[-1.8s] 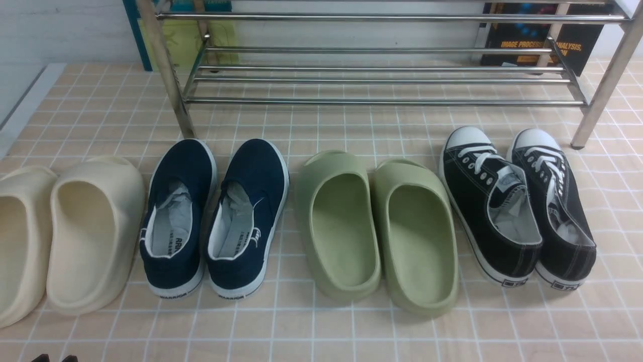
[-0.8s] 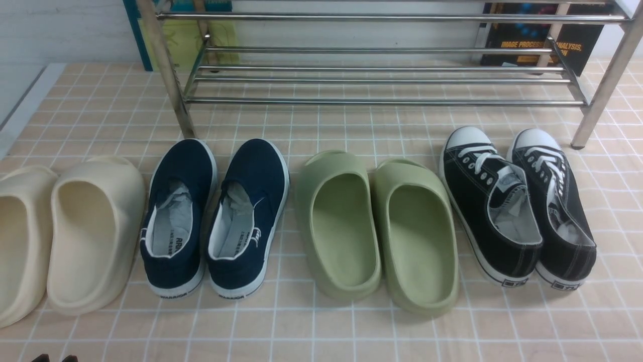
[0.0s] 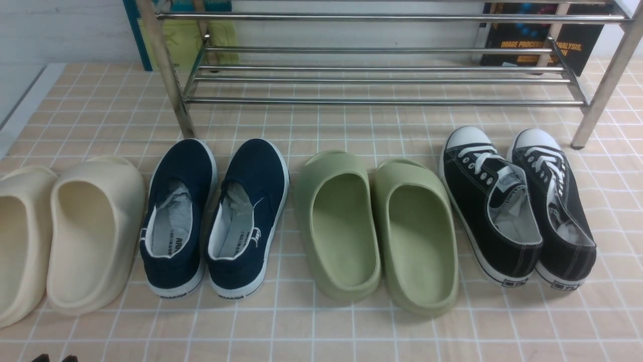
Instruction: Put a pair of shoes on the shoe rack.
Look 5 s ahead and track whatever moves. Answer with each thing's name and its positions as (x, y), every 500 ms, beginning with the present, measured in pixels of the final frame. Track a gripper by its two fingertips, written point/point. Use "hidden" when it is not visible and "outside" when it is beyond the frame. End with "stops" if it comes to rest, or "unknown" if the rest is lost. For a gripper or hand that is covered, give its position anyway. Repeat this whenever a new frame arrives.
black lace-up sneaker: (490, 204) (490, 204) (490, 204) (490, 204) (491, 203) (482, 133) (469, 93) (456, 71) stops
robot's right gripper: outside outside outside (503, 230)/(526, 222) (481, 244)/(489, 241) (475, 163)/(477, 162) (443, 101)/(445, 101) (428, 98)/(451, 92) (465, 42)/(500, 32) (535, 215)/(574, 210) (536, 217)/(547, 215)

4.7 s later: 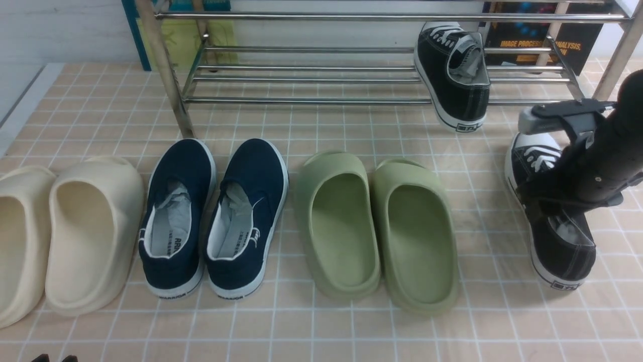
black lace-up sneaker: (551, 208) (559, 205) (549, 102) (517, 69) (511, 70) (511, 70) (514, 73) stops
robot's right gripper: (528, 214)/(563, 209) (544, 208)/(545, 208) (540, 107)/(541, 106) (500, 71)/(501, 71) (486, 67)/(516, 60) (512, 69)/(542, 60) (502, 106)/(510, 103) (511, 110)/(514, 108) (510, 76)/(545, 60) outside outside

